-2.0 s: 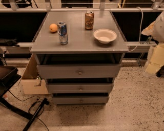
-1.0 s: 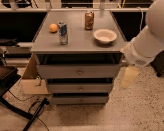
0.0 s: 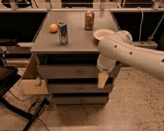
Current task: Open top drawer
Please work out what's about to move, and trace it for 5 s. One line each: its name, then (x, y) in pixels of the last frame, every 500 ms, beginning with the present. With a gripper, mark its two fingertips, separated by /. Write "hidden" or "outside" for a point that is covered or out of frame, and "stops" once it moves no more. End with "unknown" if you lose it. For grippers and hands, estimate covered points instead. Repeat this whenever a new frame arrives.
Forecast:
grey wooden drawer: (79, 61) (79, 61) (79, 61) (79, 61) (79, 61) (79, 62) (79, 63) (79, 64) (79, 65) stops
robot gripper: (100, 88)/(99, 61) (98, 86)/(97, 61) (96, 84)/(96, 61) (95, 84)/(96, 62) (96, 83)/(97, 69) (97, 78)/(98, 72) (99, 76)/(99, 73) (99, 76)/(99, 73) (99, 78)/(100, 74) (100, 78)/(100, 75) (101, 79)/(101, 76)

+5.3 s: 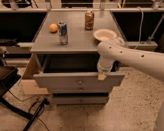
grey wooden drawer: (79, 67) (80, 68) (80, 69) (80, 70) (79, 70) (79, 71) (79, 71) (79, 72) (79, 72) (79, 73) (79, 78)
robot gripper: (101, 80)/(101, 77) (102, 82)/(102, 78) (103, 83)/(103, 80) (103, 84)/(104, 81) (104, 85)/(104, 82) (104, 86)/(104, 82) (104, 91)/(104, 76) (105, 95)/(105, 68) (105, 99)/(105, 71) (106, 102)/(106, 80) (107, 98)/(107, 94)

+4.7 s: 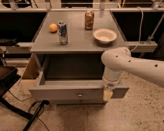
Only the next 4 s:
grey wooden drawer: (79, 75) (79, 79) (79, 83) (79, 84) stops
robot gripper: (106, 102)/(106, 85) (107, 100)/(107, 96) (108, 106)/(108, 101) (109, 108)/(109, 103) (109, 109)/(110, 104) (109, 109)/(110, 104) (109, 109)/(110, 104) (109, 116)/(109, 93) (111, 120)/(110, 82)

